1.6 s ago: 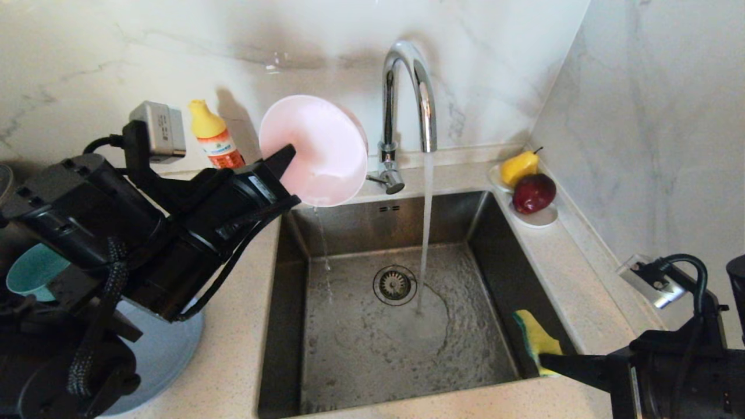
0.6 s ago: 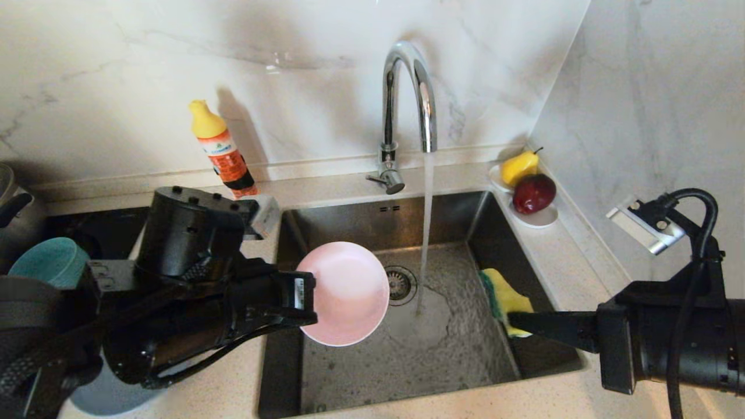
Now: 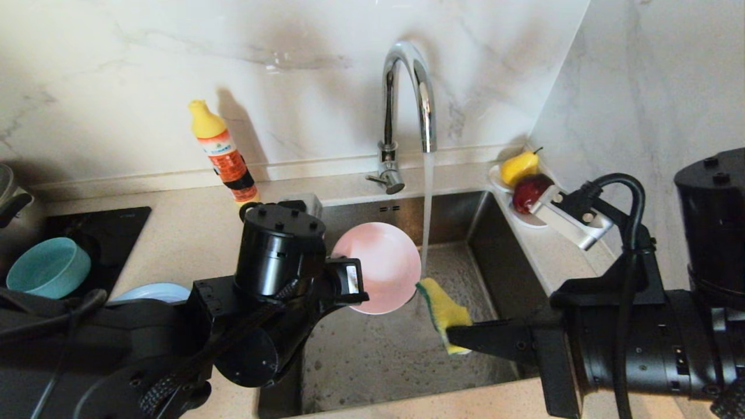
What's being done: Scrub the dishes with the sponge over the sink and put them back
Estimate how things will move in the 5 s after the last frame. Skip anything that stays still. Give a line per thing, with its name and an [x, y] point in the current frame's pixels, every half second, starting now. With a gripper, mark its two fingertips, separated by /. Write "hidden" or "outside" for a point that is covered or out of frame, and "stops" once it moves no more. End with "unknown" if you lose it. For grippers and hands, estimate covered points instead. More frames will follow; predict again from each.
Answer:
yellow and green sponge: [445, 315] [423, 303] [402, 291] [390, 269] [389, 252] [399, 253] [404, 262] [386, 277] [381, 277] [400, 261] [404, 248]
robot's right gripper: [454, 329]/[455, 329] [406, 318]/[407, 317] [397, 294]/[399, 293] [393, 267]/[394, 267] [390, 254]/[391, 254] [417, 256]/[418, 256] [422, 275]/[423, 275] [391, 302]/[392, 301] [379, 290]/[380, 289] [421, 268]/[422, 268] [426, 240]/[427, 240]

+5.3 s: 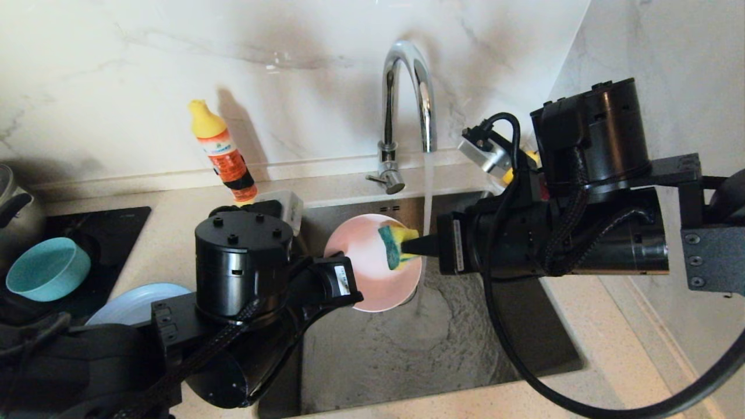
pink bowl: [372, 262] [371, 263] [370, 264] [383, 269] [402, 260] [415, 254] [421, 255] [422, 256] [398, 261] [370, 245] [345, 207]
yellow and green sponge: [399, 244] [402, 246] [436, 234] [517, 253] [560, 264] [574, 265] [579, 262] [580, 263] [580, 282] [573, 298] [565, 308]
robot's left gripper: [335, 255]/[336, 255] [334, 257]/[335, 257] [334, 258]/[335, 258] [349, 274]/[350, 274] [370, 266]/[371, 266] [387, 267]/[388, 266] [394, 265]/[395, 264] [393, 268]/[394, 268] [374, 276]/[375, 276] [335, 260]/[336, 260] [314, 192]/[315, 192]
robot's right gripper: [409, 245]/[410, 245] [417, 252]/[418, 252] [460, 240]/[461, 240] [524, 257]/[525, 257] [575, 285]/[576, 285] [579, 277]/[580, 277] [587, 272]/[588, 272] [588, 272]/[588, 272] [590, 286]/[590, 286] [582, 308]/[582, 308] [574, 322]/[575, 322]

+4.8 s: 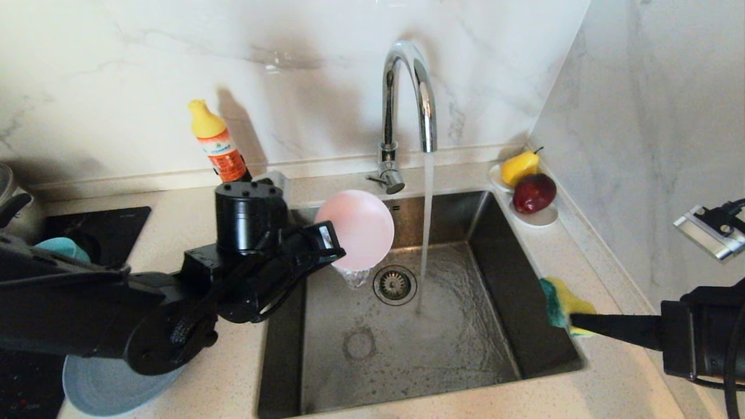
pink bowl: [354, 230] [331, 172] [315, 148] [308, 177] [247, 203] [138, 224] [40, 250] [18, 302] [6, 333] [9, 344] [12, 348]
yellow and green sponge: [568, 306] [560, 310] [556, 313] [557, 311] [559, 314] [561, 319] [562, 324] [551, 328] stops
robot's left gripper: [324, 229]/[325, 229] [298, 159]/[299, 159] [283, 132]/[284, 132] [283, 153]/[283, 153] [254, 197]/[255, 197] [102, 227]/[103, 226] outside outside outside outside outside
robot's right gripper: [577, 317]/[577, 317] [566, 319]/[567, 319] [561, 324]/[561, 324] [562, 321]/[562, 321] [572, 316]/[573, 316] [576, 331]/[576, 331] [568, 334]/[569, 334] [555, 336]/[555, 336] stops

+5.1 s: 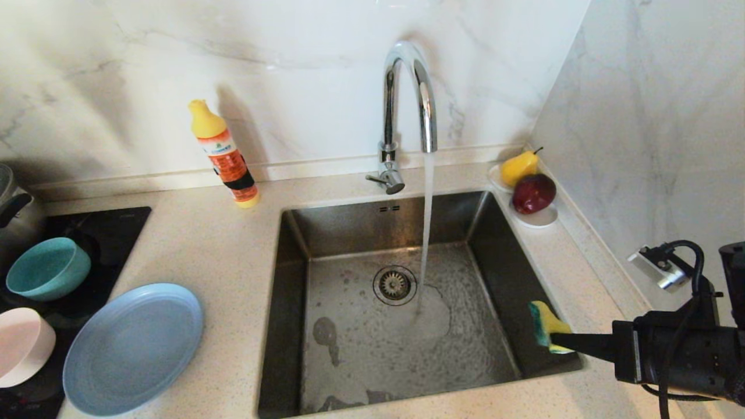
blue plate: [133, 349] [133, 349] [133, 349] [133, 349] [133, 349] [133, 349] [136, 347] [146, 337] [137, 314] stops
yellow and green sponge: [551, 327] [552, 331] [553, 335] [555, 336] [556, 338] [555, 341] [554, 340] [552, 341] [551, 338] [550, 341] [549, 344]
robot's left gripper: outside [8, 332]/[9, 331] [38, 369]/[70, 347] [37, 390]/[95, 346] [52, 397]/[112, 344] [72, 387]/[126, 330] [75, 386]/[128, 328] [91, 374]/[118, 345] [81, 364]/[84, 359] [62, 349]/[62, 348] [70, 348]/[70, 347]
robot's right gripper: [557, 337]/[558, 337] [558, 342]/[559, 342] [559, 346]/[560, 346] [561, 349]/[562, 349] [561, 349]/[562, 349] [561, 353]/[561, 353] [559, 351]/[560, 351] [557, 351]/[558, 351] [556, 348]/[557, 348] [556, 350]/[556, 350] [555, 355]/[556, 356]

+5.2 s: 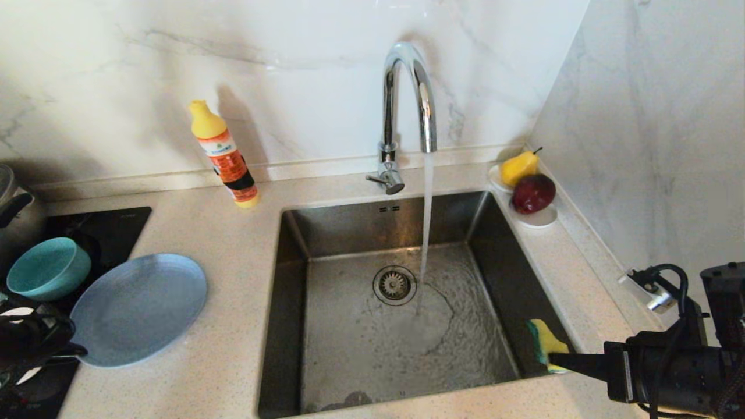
blue plate: [137, 310] [136, 313] [136, 314] [137, 314] [142, 312] [126, 291] [123, 268] [151, 250] [179, 232] [236, 236] [321, 261]
robot's left gripper: [78, 356]/[79, 356] [80, 372]/[103, 350] [78, 374]/[116, 332] [89, 363]/[109, 342] [98, 361]/[102, 357] [69, 329]/[70, 328] [30, 301]/[31, 301] [1, 254]/[1, 253] [57, 235]/[57, 234] [172, 265]/[172, 265] [260, 272]/[260, 272]

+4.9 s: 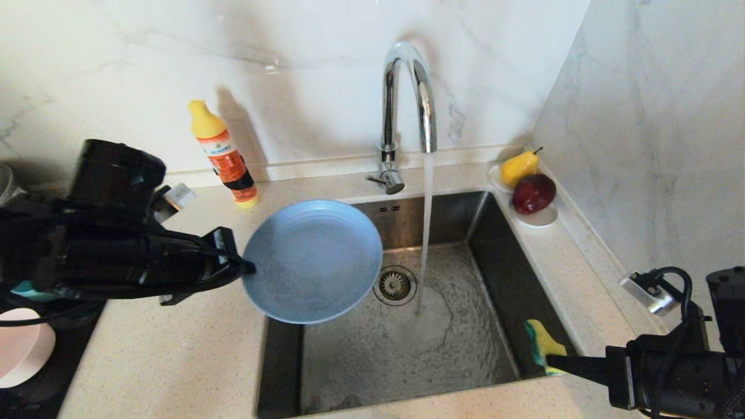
blue plate: [312, 261] [381, 261] [423, 263] [425, 259] [405, 249] [346, 228] [317, 214] [321, 204] [326, 212] [332, 253] [341, 292]
yellow and green sponge: [547, 347] [554, 349] [560, 347] [565, 348] [569, 349] [569, 351] [569, 361] [566, 362] [565, 358] [557, 340] [540, 324]
robot's left gripper: [249, 272]/[250, 271] [323, 267]/[324, 267] [367, 265]/[368, 265] [384, 267]/[385, 266] [365, 254]/[365, 254] [302, 225]/[303, 225] [260, 214]/[261, 213] [259, 202]/[260, 202] [261, 197]/[262, 197] [271, 238]/[271, 238] [277, 280]/[277, 280]
robot's right gripper: [552, 359]/[553, 359] [561, 362]/[562, 363] [566, 360]/[567, 360] [574, 360]/[575, 360] [576, 363]/[577, 363] [576, 368]/[577, 368] [575, 376]/[576, 376] [573, 376]/[574, 376] [573, 378]/[573, 378] [566, 351]/[567, 351] [540, 332]/[540, 332]

